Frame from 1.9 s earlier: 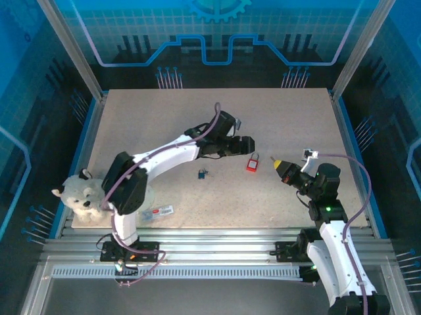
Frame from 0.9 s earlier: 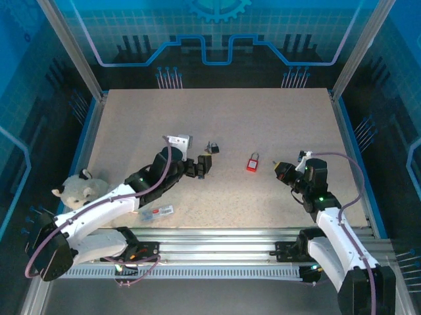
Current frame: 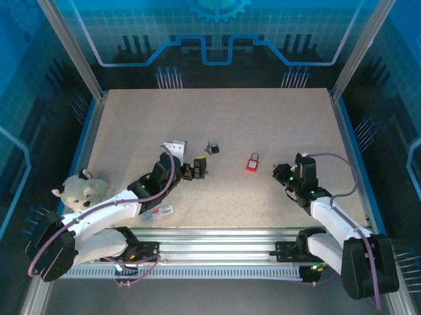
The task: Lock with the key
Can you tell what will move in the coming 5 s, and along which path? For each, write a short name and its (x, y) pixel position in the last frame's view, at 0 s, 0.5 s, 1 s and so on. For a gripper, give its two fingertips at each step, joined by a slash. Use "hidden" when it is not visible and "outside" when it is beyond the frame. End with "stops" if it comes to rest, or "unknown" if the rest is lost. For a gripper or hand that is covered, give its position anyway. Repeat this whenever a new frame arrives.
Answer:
small key: (275, 167) hidden hidden hidden hidden hidden hidden hidden hidden (259, 161) (259, 161)
robot's right gripper: (276, 168)/(276, 168) (269, 170)/(269, 170) (261, 166)/(261, 166) (260, 160)/(260, 160) (259, 159)/(259, 159) (258, 160)/(259, 162) (258, 160)/(260, 162) (259, 160)/(261, 163) (259, 153)/(269, 160) (258, 142)/(278, 149) (253, 140)/(278, 138)

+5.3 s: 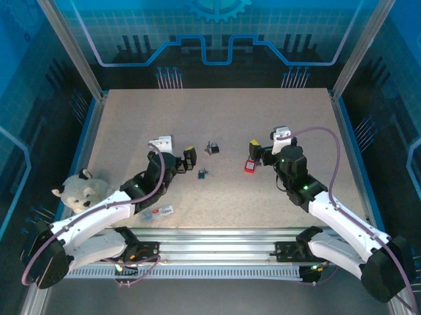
robot's left gripper: (164, 149)/(189, 148) (149, 143)/(175, 140) (132, 147)/(157, 143) (128, 144)/(153, 139) (131, 142)/(155, 140) (134, 142)/(157, 141) (138, 143)/(160, 143) stops
robot's right gripper: (255, 140)/(281, 136) (260, 143)/(285, 139) (270, 144)/(295, 143) (278, 144)/(303, 145) (282, 145)/(306, 147) (279, 144)/(303, 145) (276, 145)/(300, 144) (276, 142)/(300, 141) (274, 143)/(297, 142) (274, 148)/(297, 146) (274, 147)/(297, 145)

